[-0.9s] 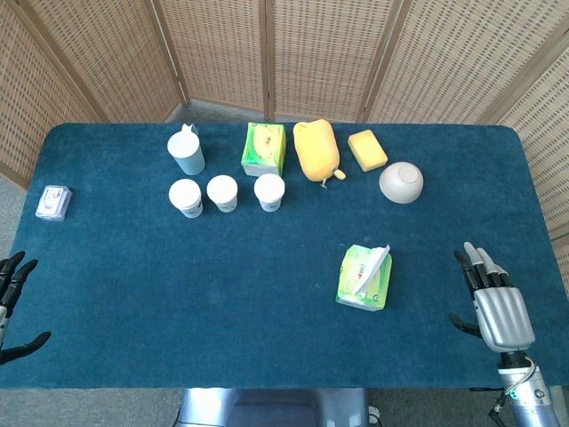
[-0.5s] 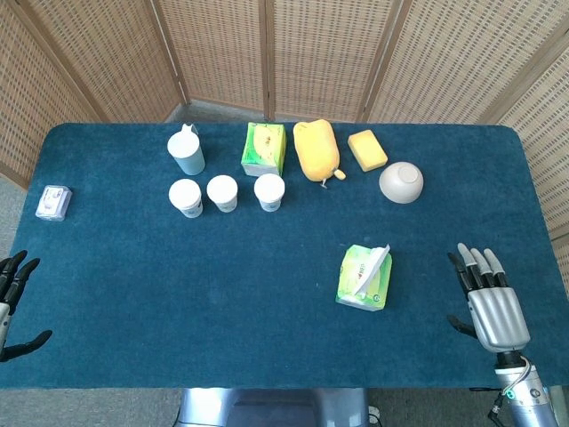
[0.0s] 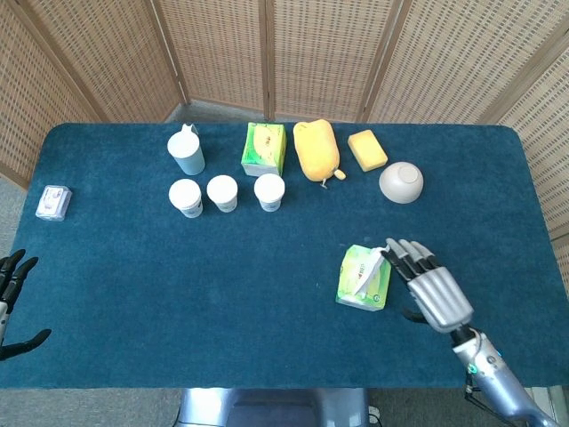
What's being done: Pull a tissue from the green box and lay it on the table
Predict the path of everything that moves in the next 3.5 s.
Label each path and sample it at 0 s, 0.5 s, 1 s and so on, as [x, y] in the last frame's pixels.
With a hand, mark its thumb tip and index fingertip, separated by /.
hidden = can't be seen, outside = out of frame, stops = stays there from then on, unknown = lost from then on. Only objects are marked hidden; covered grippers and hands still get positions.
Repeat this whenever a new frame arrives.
white tissue: [372, 270] [371, 271] [369, 276] [330, 283] [277, 293] [260, 296] stops
right robot hand: [403, 311]/[381, 252] [374, 295]/[352, 251] [369, 278]/[358, 258] [325, 271]/[316, 262] [265, 279]/[256, 272] [260, 285]/[233, 261] [304, 284]/[269, 238] [347, 280]/[324, 229]

